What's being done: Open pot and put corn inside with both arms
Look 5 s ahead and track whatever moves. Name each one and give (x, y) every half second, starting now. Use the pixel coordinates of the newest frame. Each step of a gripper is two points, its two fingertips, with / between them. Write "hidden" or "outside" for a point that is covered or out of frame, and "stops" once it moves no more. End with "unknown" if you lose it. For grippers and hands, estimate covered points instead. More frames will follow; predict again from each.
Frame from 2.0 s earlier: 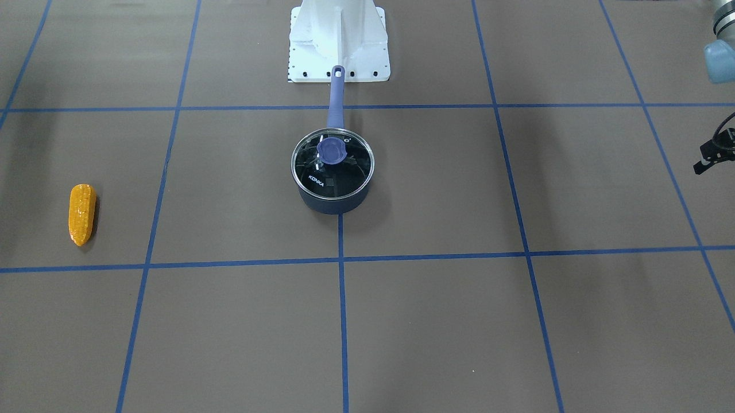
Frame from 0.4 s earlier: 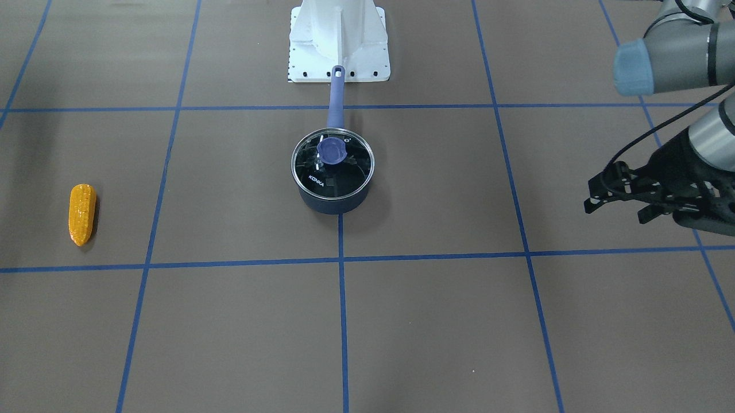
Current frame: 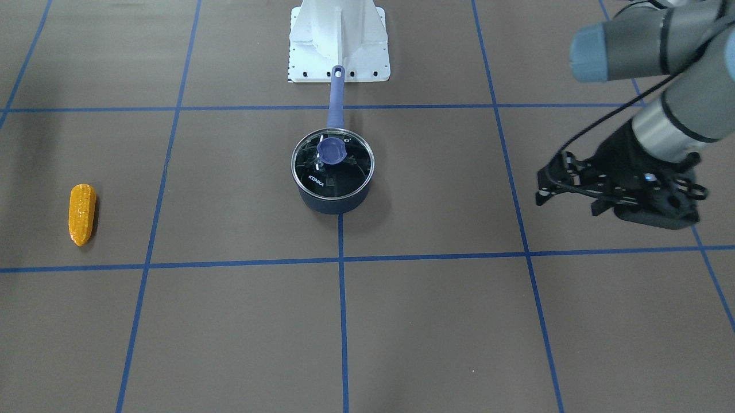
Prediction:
glass lid with blue knob: (333, 162) (333, 162) (333, 162) (333, 162) (333, 162) (333, 162) (333, 162) (332, 161) (330, 159) (351, 159) (395, 162)
robot's left gripper: (533, 202)/(481, 192) (427, 180)/(376, 174) (376, 165)/(328, 161) (358, 159)/(313, 153) (355, 162)/(312, 156) (359, 164)/(317, 158) (355, 160)/(315, 155) (347, 158)/(319, 154) (345, 155)/(317, 151) (351, 145)/(321, 140) (404, 151)/(373, 144)
robot's right gripper: outside outside outside outside outside outside outside outside outside (19, 182)/outside (66, 183)/(18, 196)

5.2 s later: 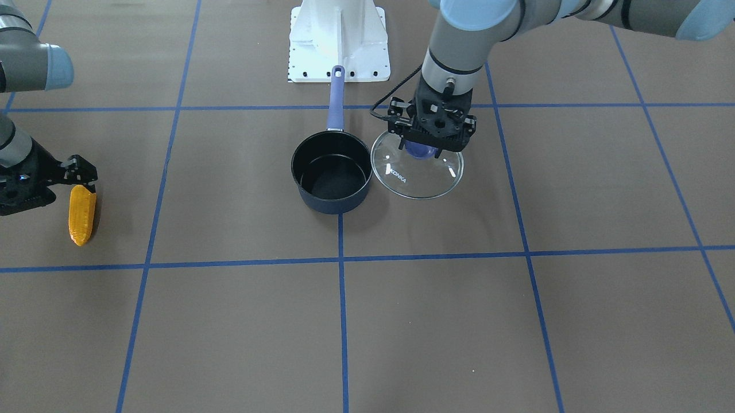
glass lid with blue knob: (417, 163) (457, 173) (479, 178) (489, 180) (511, 183) (541, 187) (555, 184) (560, 184) stops
yellow corn cob: (82, 213) (82, 213) (88, 215) (98, 219) (145, 207) (217, 185) (296, 151) (319, 147) (326, 151) (332, 156) (335, 163)
robot's left gripper: (435, 155)/(404, 147) (487, 168)/(455, 158) (497, 171)/(464, 161) (502, 173)/(470, 162) (531, 178)/(500, 167) (561, 183)/(530, 171) (574, 182)/(545, 169) (584, 181)/(554, 169) stops
robot's right gripper: (90, 190)/(44, 202) (103, 199)/(58, 211) (100, 203)/(60, 213) (102, 209)/(82, 215) (144, 206)/(125, 213) (228, 172)/(209, 179) (309, 139)/(291, 146) (337, 125)/(320, 132) (336, 138)/(318, 145) (339, 147)/(322, 154) (350, 143)/(316, 156)

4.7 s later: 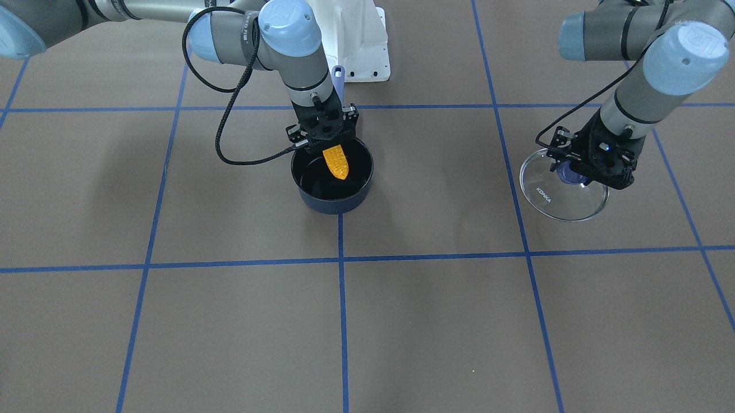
glass lid with blue knob: (564, 184) (565, 185) (566, 186) (562, 193) (559, 198) (558, 202) stops
yellow corn cob: (334, 157) (335, 166) (336, 174) stops
robot's left gripper: (584, 182)/(555, 169) (592, 183)/(563, 171) (585, 185)/(559, 173) (579, 196)/(554, 184) (580, 200)/(555, 188) (588, 204)/(552, 187) (636, 211)/(594, 195) (718, 195)/(673, 185) outside/(706, 160) outside/(707, 154) outside/(708, 154)
robot's right gripper: (341, 147)/(322, 154) (351, 144)/(311, 159) (347, 147)/(304, 164) (344, 148)/(302, 165) (342, 150)/(300, 167) (340, 151)/(298, 169) (323, 162)/(279, 180) (290, 183)/(243, 198) (241, 206)/(187, 217) (59, 230)/outside outside

